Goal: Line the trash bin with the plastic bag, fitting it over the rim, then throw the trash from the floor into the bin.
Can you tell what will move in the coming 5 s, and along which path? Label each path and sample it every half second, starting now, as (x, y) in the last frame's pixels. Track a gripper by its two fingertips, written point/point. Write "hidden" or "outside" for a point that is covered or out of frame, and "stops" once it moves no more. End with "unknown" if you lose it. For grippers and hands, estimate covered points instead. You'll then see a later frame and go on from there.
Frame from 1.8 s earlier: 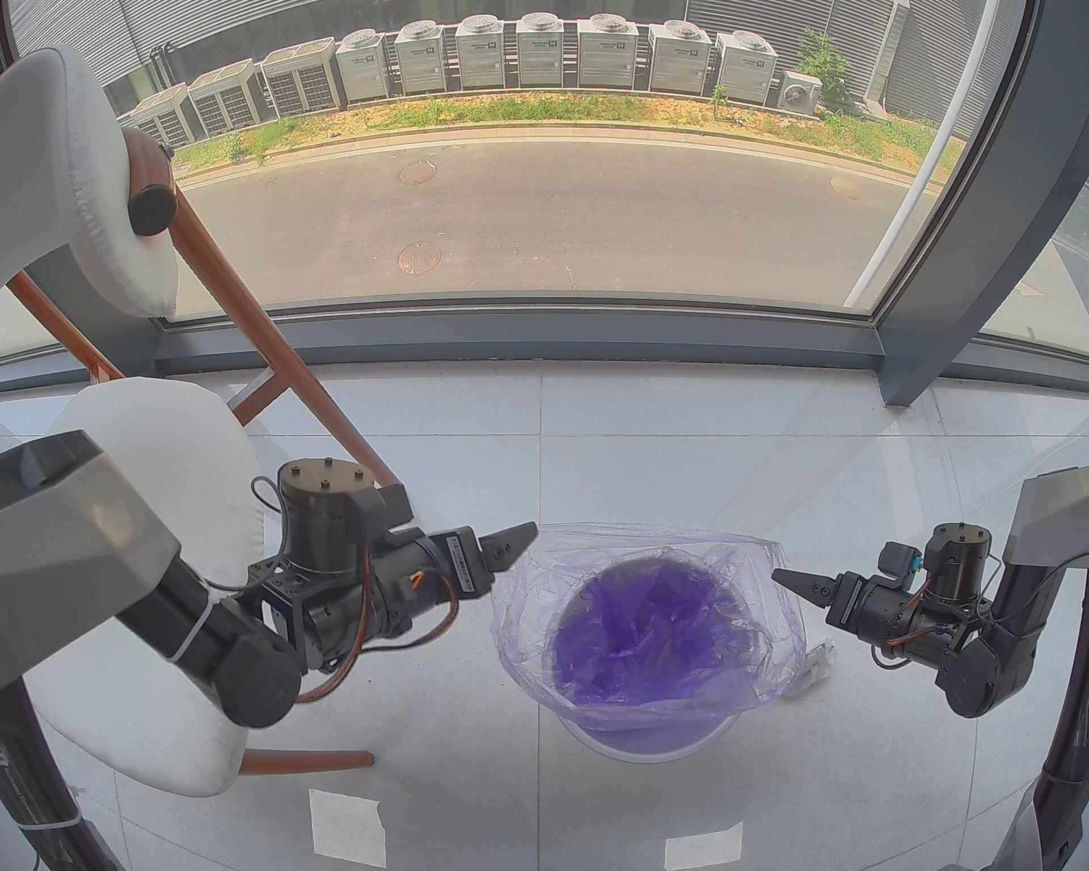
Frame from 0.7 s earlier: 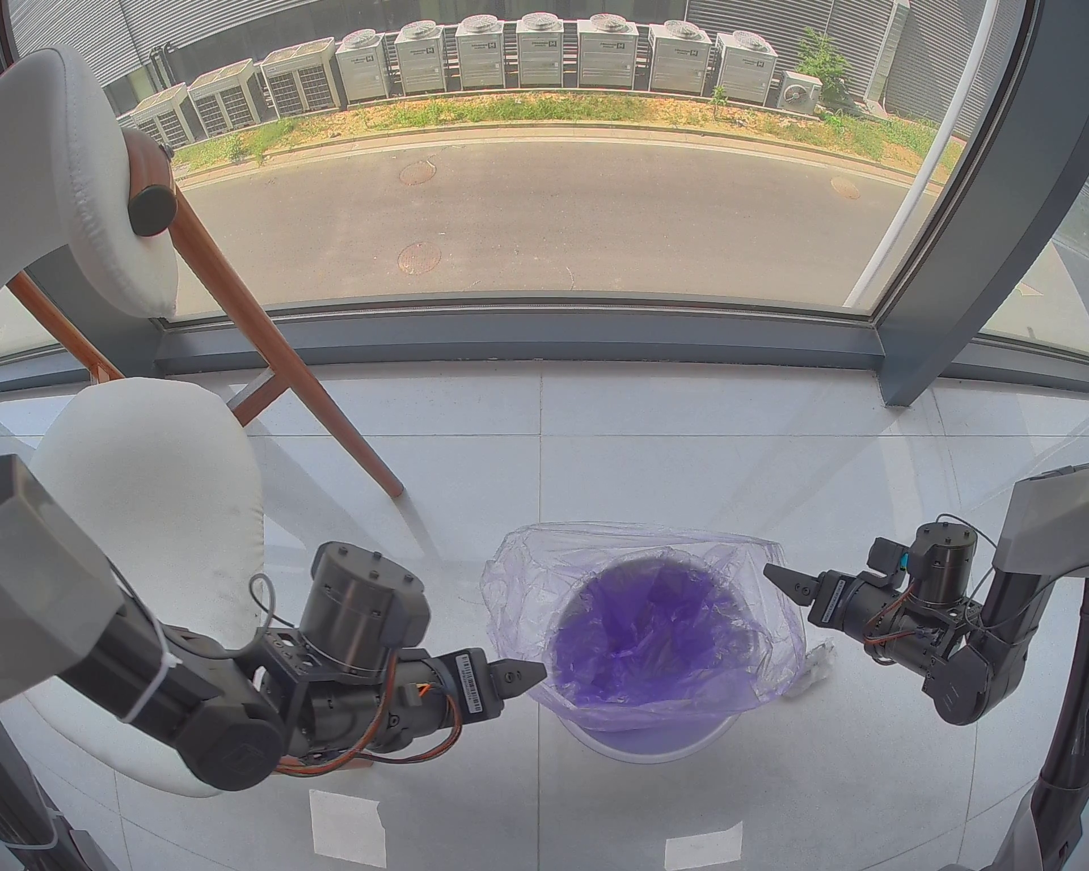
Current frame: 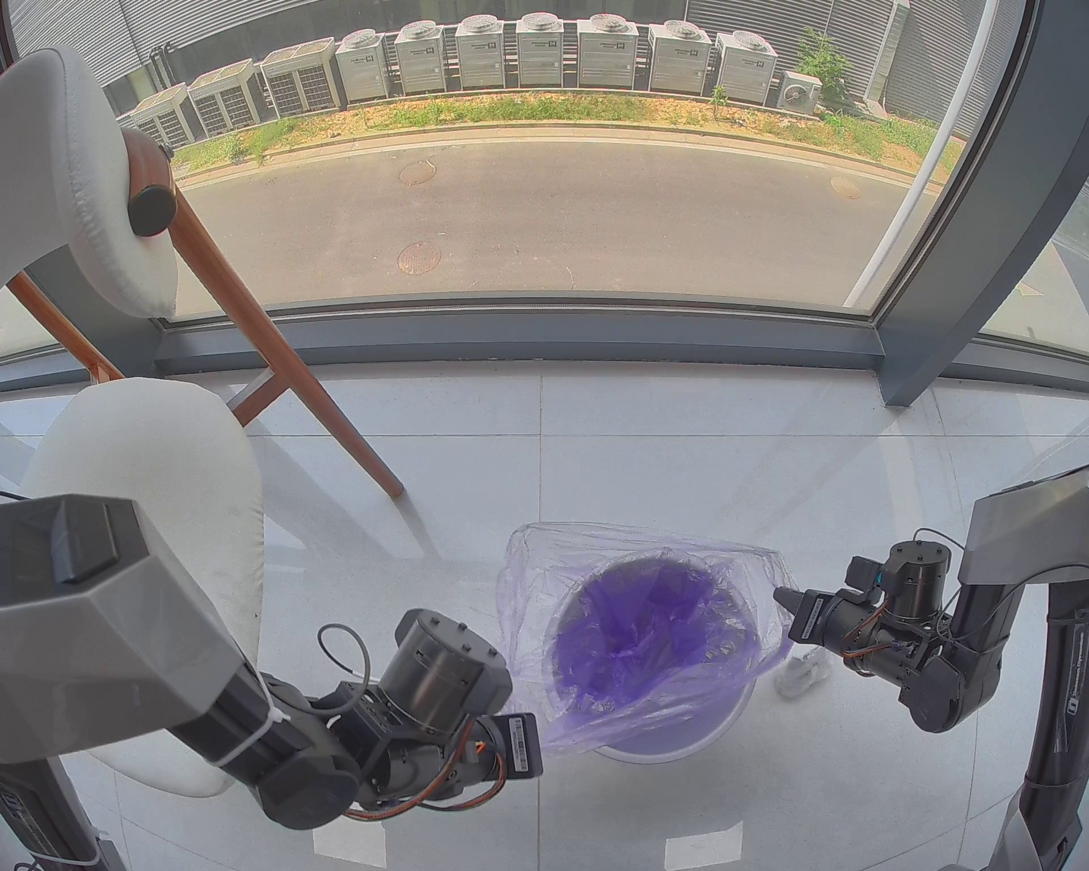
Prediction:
purple plastic bag: (643, 633) (645, 651) (647, 665) (648, 665) (648, 665) (650, 667) (653, 668) stops
robot's left gripper: (522, 740)/(527, 739) (549, 795)/(554, 795) (570, 815)/(575, 816) (573, 810)/(578, 810) (573, 810)/(578, 810) (574, 810)/(579, 810) (563, 812)/(568, 812) (570, 802)/(574, 802) (559, 778)/(564, 779) (544, 764)/(549, 765) (530, 758)/(536, 759)
robot's right gripper: (779, 597)/(782, 598) (789, 607)/(792, 608) (778, 604)/(824, 613) (734, 693)/(785, 701) (691, 730)/(748, 733) (715, 726)/(722, 726) (740, 754)/(744, 754) (744, 764)/(748, 764) (747, 776)/(751, 775) (740, 767)/(744, 765) (711, 771)/(775, 754)

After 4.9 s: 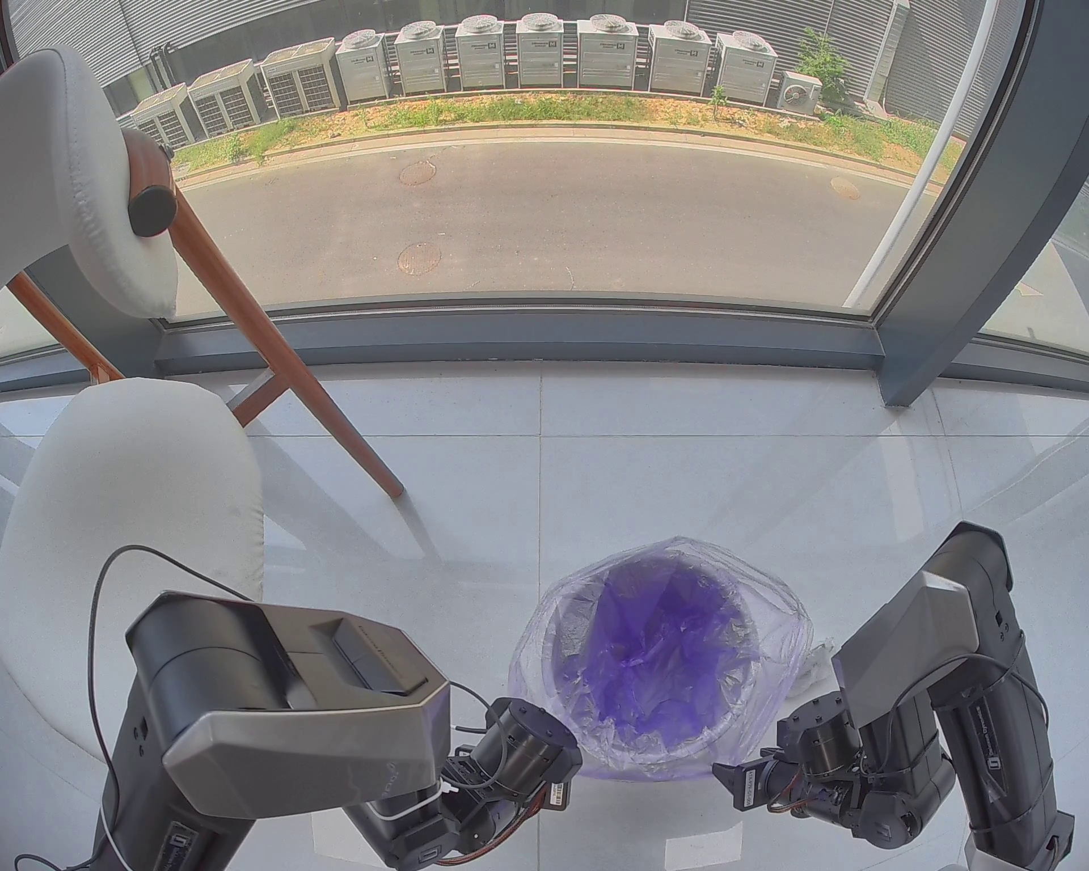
purple plastic bag: (659, 662) (658, 662) (657, 662) (652, 619) (647, 570) (626, 578) (624, 621) (624, 696) (624, 702) stops
crumpled white trash: (803, 672) (803, 672) (803, 672) (805, 638) (800, 601) (784, 607) (783, 641) (784, 694) (785, 700) stops
robot's left gripper: (533, 756)/(538, 757) (468, 764)/(557, 779) (446, 719)/(542, 730) (419, 721)/(514, 735) (389, 688)/(481, 694) (394, 665)/(487, 690) (395, 617)/(489, 633) (400, 604)/(494, 630) (449, 604)/(537, 640) (475, 615)/(557, 649) (482, 614)/(561, 645)
robot's right gripper: (720, 769)/(766, 756) (728, 772)/(799, 753) (764, 675)/(830, 679) (775, 650)/(838, 659) (772, 652)/(835, 660) (766, 645)/(829, 654) (747, 623)/(809, 628) (742, 630)/(797, 620) (740, 619)/(793, 598) (721, 627)/(773, 607) (731, 624)/(744, 619)

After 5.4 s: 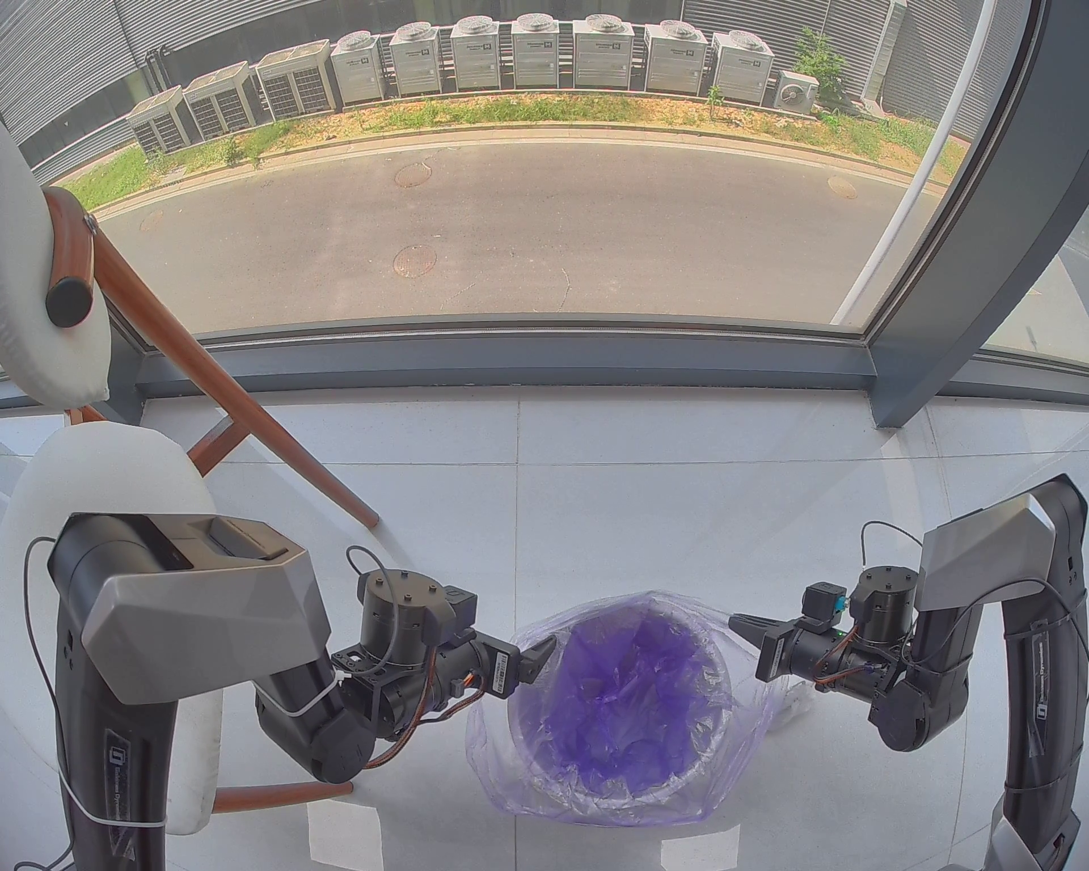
purple plastic bag: (624, 709) (621, 704) (618, 703) (617, 705) (616, 709) (617, 714) (614, 713) (614, 711) (616, 665) (614, 624) (611, 587)
crumpled white trash: (786, 706) (786, 706) (786, 706) (786, 706) (786, 706) (786, 706) (786, 706) (786, 706) (785, 668) (783, 637) (781, 609)
robot's left gripper: (470, 610)/(548, 639) (506, 604)/(510, 605) (503, 602)/(507, 603) (501, 603)/(505, 604) (497, 624)/(500, 625) (491, 630)/(495, 630) (447, 627)/(513, 634) (407, 622)/(487, 629) (388, 626)/(472, 631) (366, 600)/(451, 596) (359, 589)/(444, 583)
robot's right gripper: (734, 626)/(737, 625) (735, 622)/(738, 621) (729, 603)/(732, 603) (721, 595)/(724, 594) (723, 615)/(726, 614) (726, 618)/(729, 617) (707, 620)/(761, 609) (756, 638)/(810, 633) (767, 653)/(821, 648) (749, 640)/(803, 634) (733, 611)/(786, 607)

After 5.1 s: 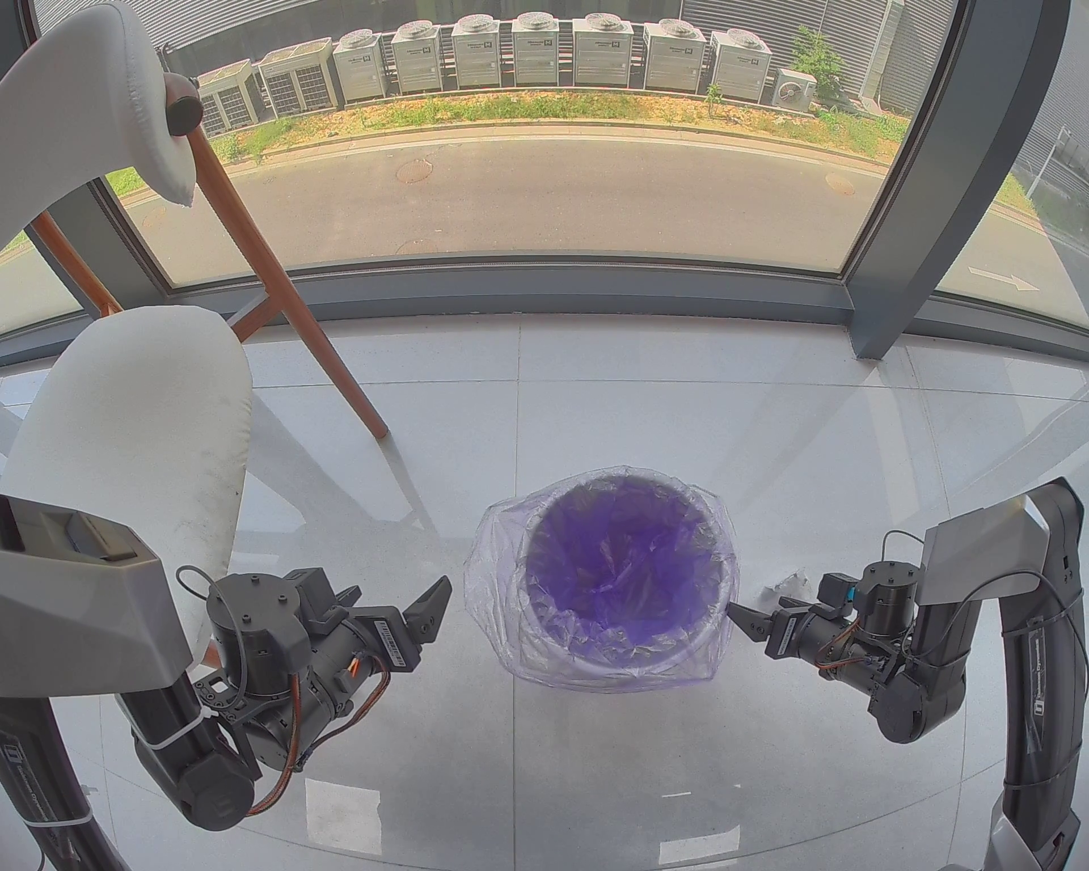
robot's left gripper: (358, 590)/(443, 584) (353, 595)/(438, 588) (358, 604)/(443, 599) (362, 613)/(447, 608) (362, 614)/(447, 610) (384, 631)/(468, 629) (414, 651)/(488, 638) (441, 641)/(509, 625) (479, 620)/(483, 619) (480, 644)/(483, 643) (473, 650)/(477, 650)
robot's right gripper: (730, 610)/(783, 606) (746, 618)/(750, 618) (746, 626)/(749, 626) (746, 635)/(750, 635) (726, 656)/(729, 655) (708, 650)/(765, 637) (738, 637)/(798, 629) (763, 632)/(823, 629) (764, 630)/(824, 627) (765, 633)/(825, 630) (768, 648)/(828, 643)

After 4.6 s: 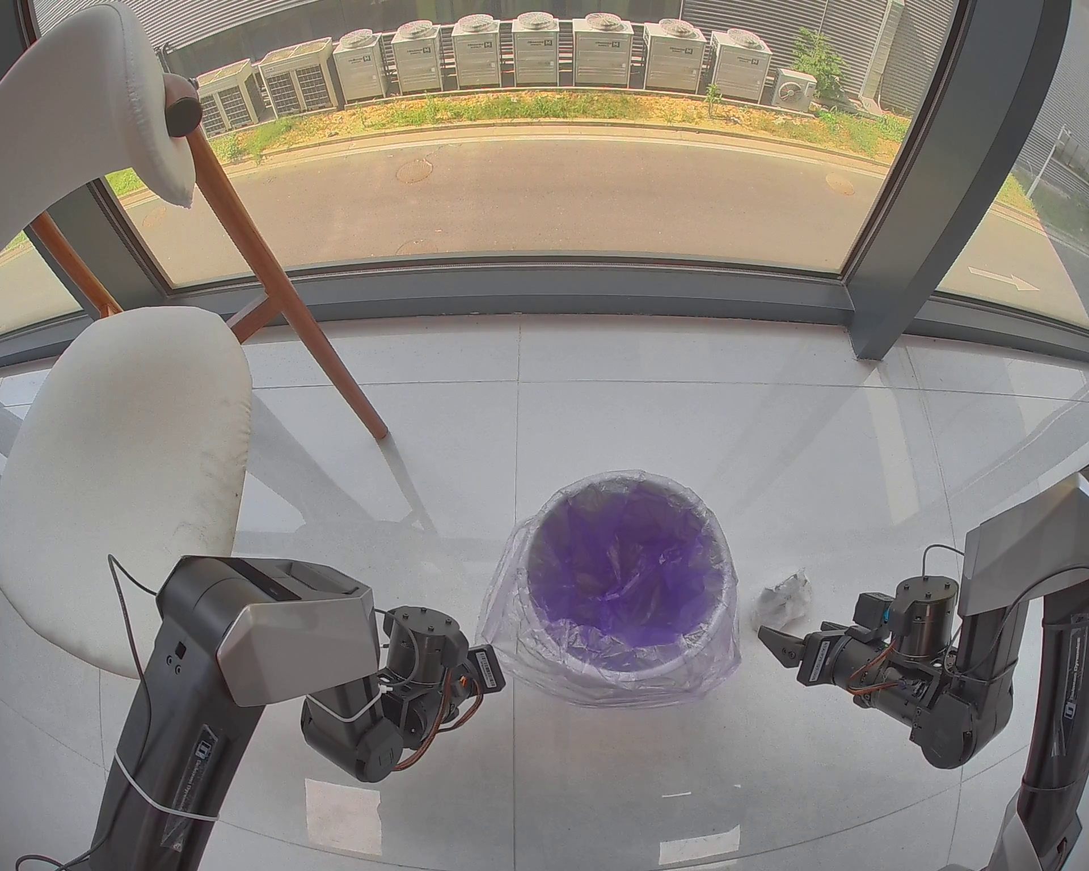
purple plastic bag: (614, 590) (618, 587) (618, 582) (615, 583) (613, 583) (613, 584) (611, 587) (609, 589) (611, 626) (613, 666) (612, 656)
crumpled white trash: (781, 604) (781, 604) (781, 604) (781, 604) (781, 604) (781, 604) (781, 604) (781, 604) (783, 634) (784, 665) (784, 658)
robot's left gripper: (478, 650)/(482, 649) (471, 650)/(474, 649) (470, 635)/(473, 635) (424, 645)/(498, 637) (414, 654)/(495, 659) (443, 631)/(522, 652) (443, 635)/(521, 657) (377, 584)/(468, 604) (349, 525)/(449, 542) (368, 470)/(476, 490) (326, 481)/(431, 500)
robot's right gripper: (765, 635)/(825, 632) (768, 649)/(828, 645) (770, 655)/(830, 651) (771, 656)/(831, 652) (754, 658)/(816, 642) (713, 669)/(774, 643) (707, 681)/(767, 654) (775, 658)/(836, 641) (818, 591)/(875, 588) (795, 602)/(851, 619) (770, 606)/(827, 624)

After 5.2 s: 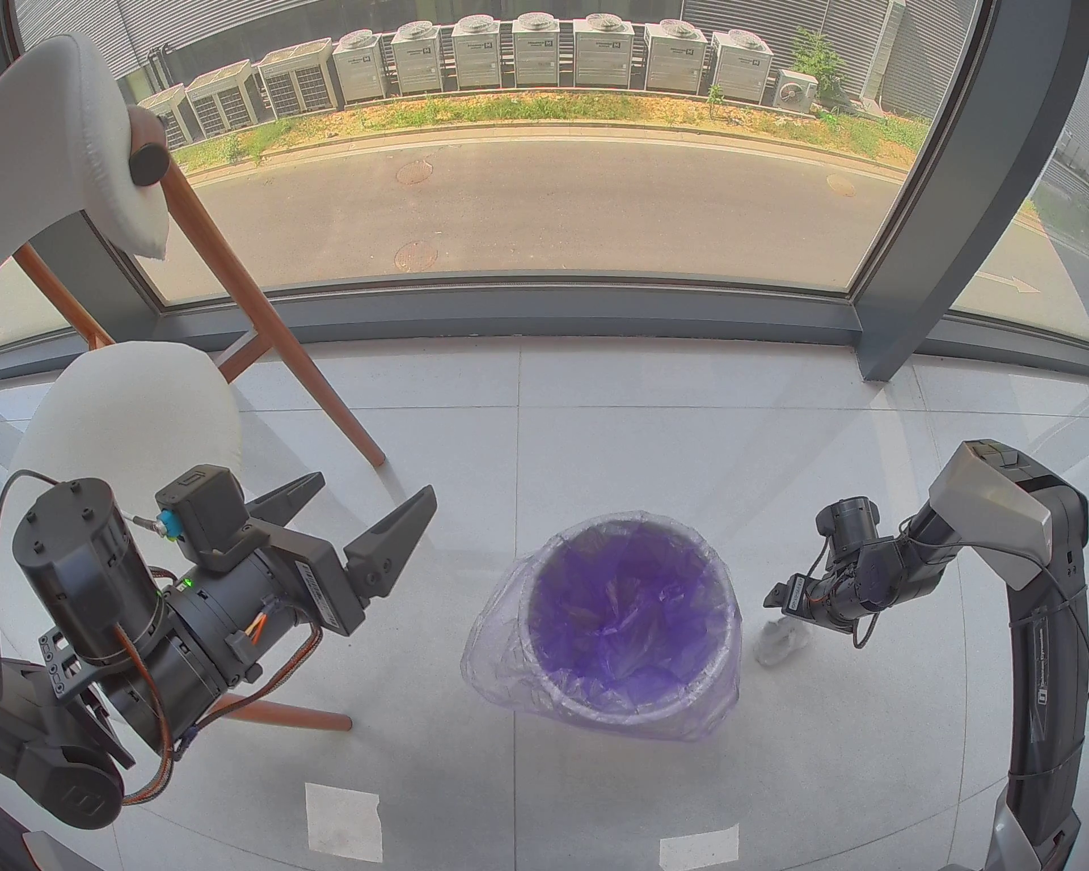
purple plastic bag: (611, 628) (609, 595) stops
crumpled white trash: (783, 638) (781, 609) (782, 607) (790, 600) (818, 560) (839, 540) (815, 582) (731, 564) (647, 546) (623, 556) (607, 573)
robot's left gripper: (320, 479)/(426, 497) (299, 446)/(403, 451) (298, 447)/(402, 451) (295, 445)/(399, 449) (260, 436)/(358, 434) (183, 447)/(266, 443) (116, 445)/(186, 446) (103, 444)/(171, 450) (106, 450)/(176, 462) (102, 453)/(172, 463) (98, 455)/(167, 464)
robot's right gripper: (770, 607)/(826, 624) (762, 586)/(818, 605) (759, 575)/(813, 598) (785, 592)/(790, 594) (825, 525)/(830, 529) (857, 547)/(863, 549) (834, 597)/(840, 594) (725, 568)/(732, 565) (663, 572)/(670, 569) (638, 580)/(643, 578) (611, 578)/(658, 565)

